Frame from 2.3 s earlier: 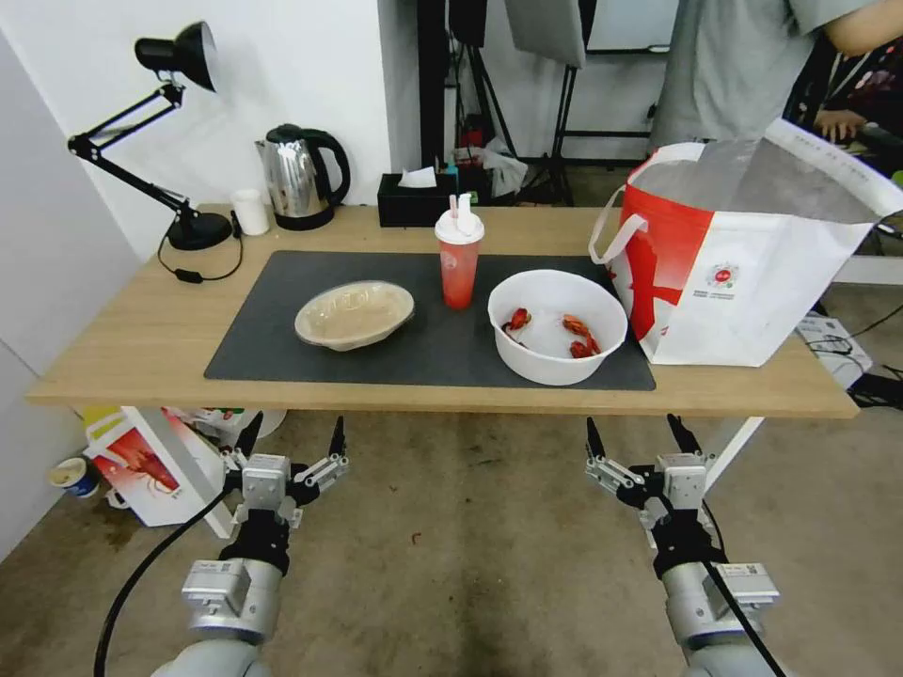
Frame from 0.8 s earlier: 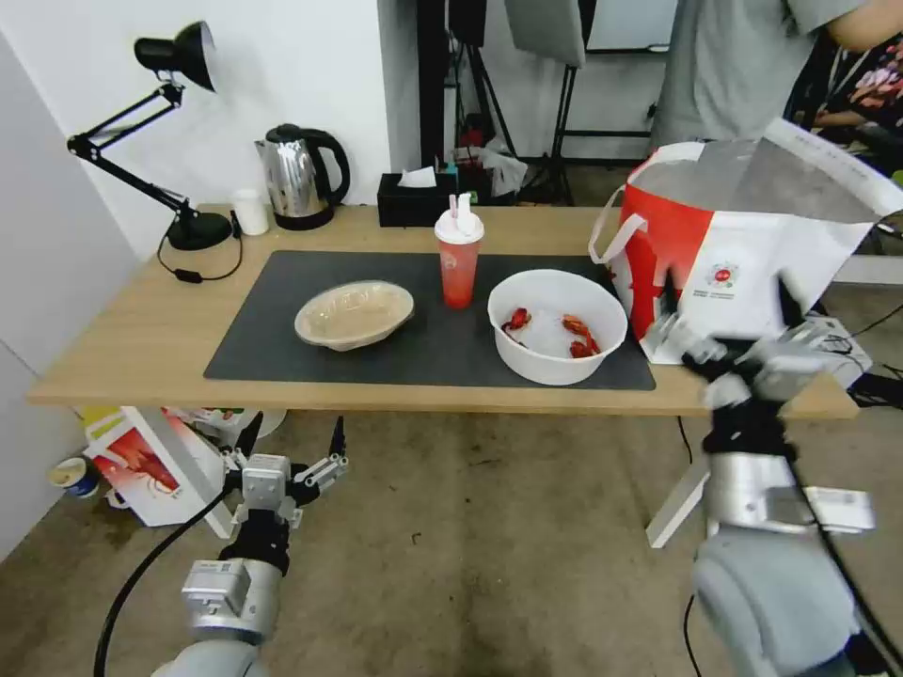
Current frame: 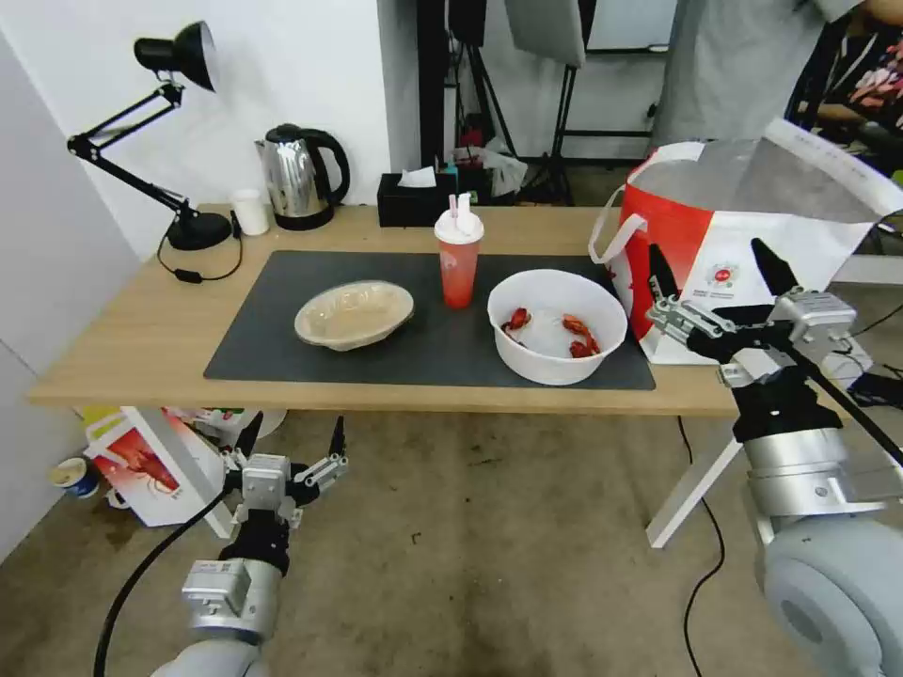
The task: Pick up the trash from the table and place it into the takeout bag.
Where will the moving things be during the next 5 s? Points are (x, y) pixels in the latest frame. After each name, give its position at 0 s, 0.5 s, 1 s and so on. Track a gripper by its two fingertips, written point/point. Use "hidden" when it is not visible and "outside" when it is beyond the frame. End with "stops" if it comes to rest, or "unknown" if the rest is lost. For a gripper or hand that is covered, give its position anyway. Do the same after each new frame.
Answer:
robot's right gripper: (751, 241)/(653, 247) (692, 236)/(604, 254) (634, 243)/(557, 275) (591, 236)/(528, 281) (590, 236)/(530, 281) (583, 230)/(524, 274) (554, 232)/(497, 270) (484, 262)/(430, 295) (428, 298)/(377, 338) (458, 356)/(406, 398) (475, 311)/(420, 350)

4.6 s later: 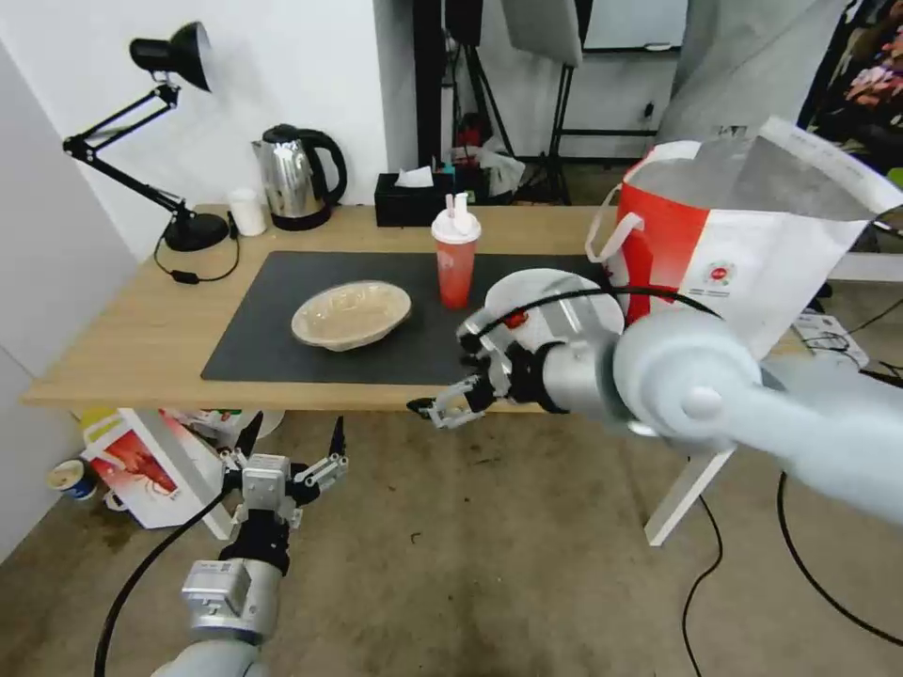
robot's right gripper: (462, 363)/(410, 405) (481, 290)/(424, 329) (502, 227)/(440, 267) (537, 180)/(472, 214) (542, 269)/(486, 302) (536, 271)/(481, 305) (538, 263)/(482, 297) (537, 268)/(482, 303) (539, 280)/(484, 313) (542, 284)/(489, 315) (535, 303)/(483, 334)

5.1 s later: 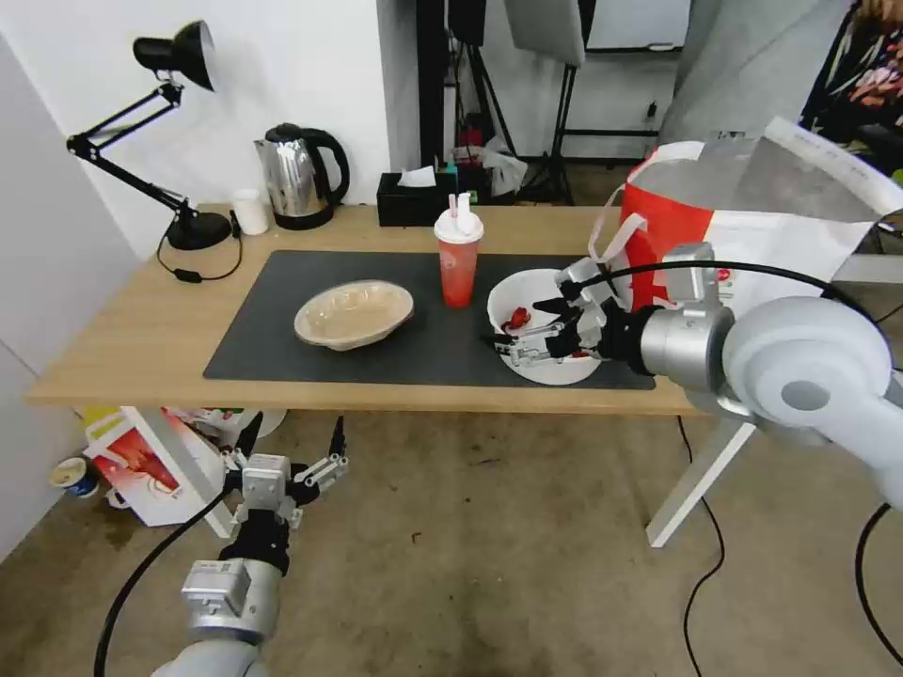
robot's right gripper: (531, 307)/(480, 337) (525, 313)/(475, 342) (530, 306)/(481, 334) (537, 309)/(489, 335) (549, 314)/(500, 339) (541, 324)/(493, 349) (535, 330)/(489, 354) (534, 335)/(487, 359) (530, 340)/(487, 363) (518, 346)/(498, 356) (509, 348)/(509, 348)

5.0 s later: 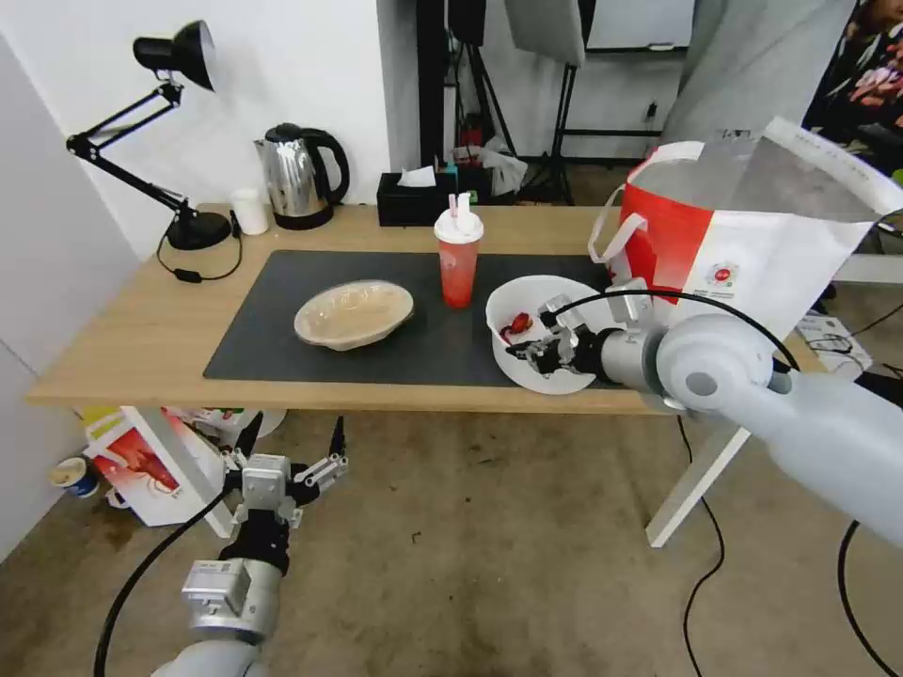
white plastic bowl with crayfish shells: (553, 334) (553, 333) (550, 322) (544, 305) (537, 289) (529, 262) (514, 215) (518, 182) (554, 142) (602, 124) (658, 121)
robot's right gripper: (509, 348)/(509, 348) (509, 343)/(509, 343) (509, 318)/(509, 318) (508, 289)/(508, 289) (507, 268)/(507, 268) (502, 237)/(502, 237) (486, 185)/(486, 185) (487, 159)/(487, 159) (532, 111)/(532, 111) (600, 73)/(600, 74) (661, 70)/(661, 70)

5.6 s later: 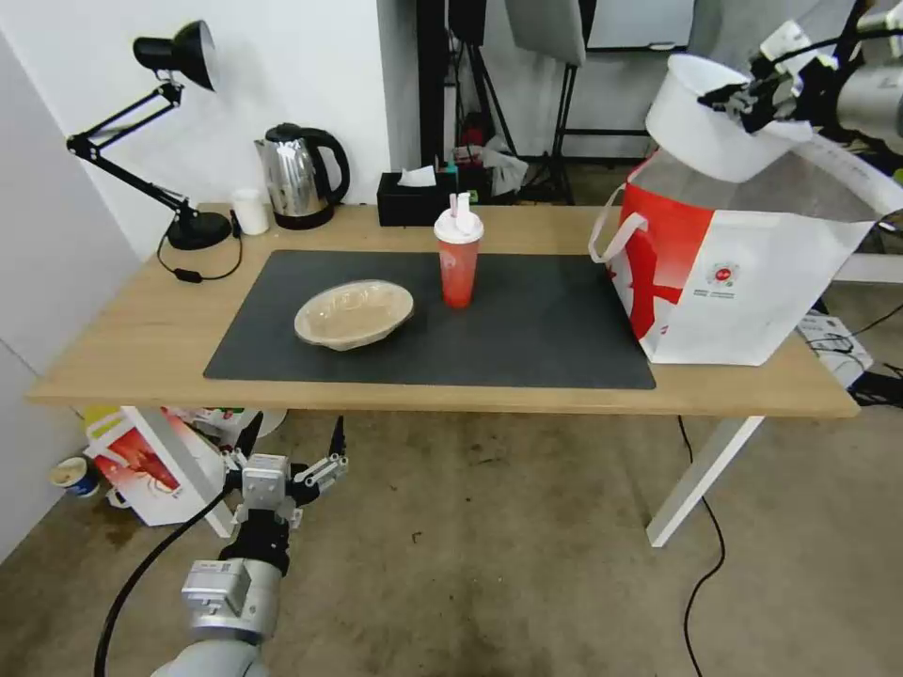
white plastic bowl with crayfish shells: (725, 118) (735, 145) (741, 159) (731, 178) (716, 201) (704, 219) (694, 233) stops
robot's right gripper: (703, 98)/(703, 98) (714, 130)/(714, 131) (712, 151)/(712, 151) (716, 142)/(702, 155) (729, 129)/(683, 170) (738, 111)/(681, 160) (709, 32)/(636, 83) (717, 21)/(619, 50) (774, 99)/(670, 112) (803, 237)/(701, 232) (765, 312)/(665, 309)

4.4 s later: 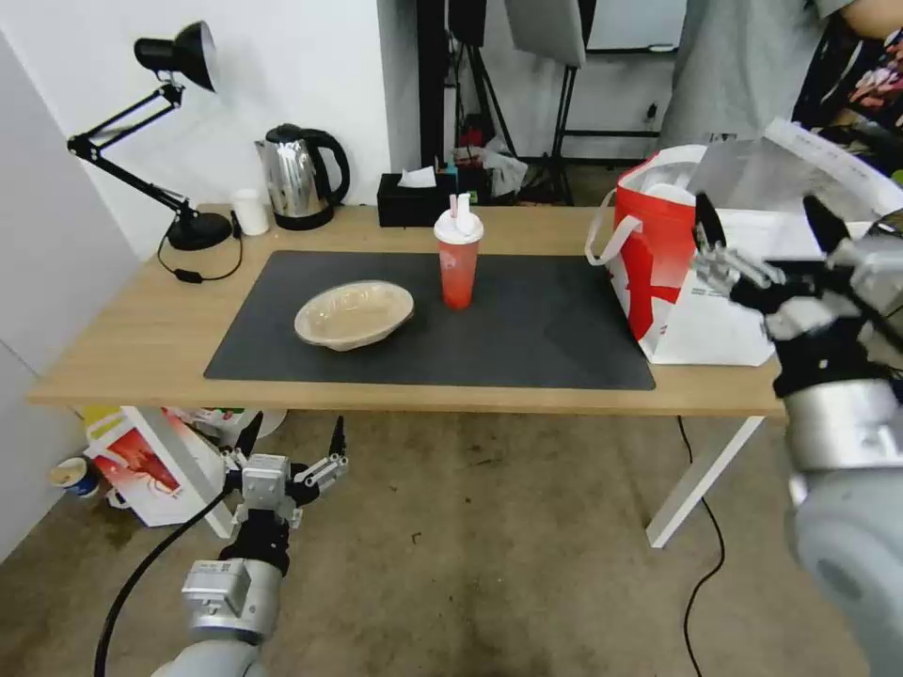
robot's right gripper: (808, 216)/(704, 212) (773, 299)/(673, 296) (716, 351)/(623, 350) (690, 378)/(600, 379) (690, 399)/(599, 397) (690, 406)/(599, 403) (689, 407)/(598, 404) (649, 325)/(567, 331) (581, 265)/(513, 287) (545, 259)/(486, 281) (528, 258)/(473, 280)

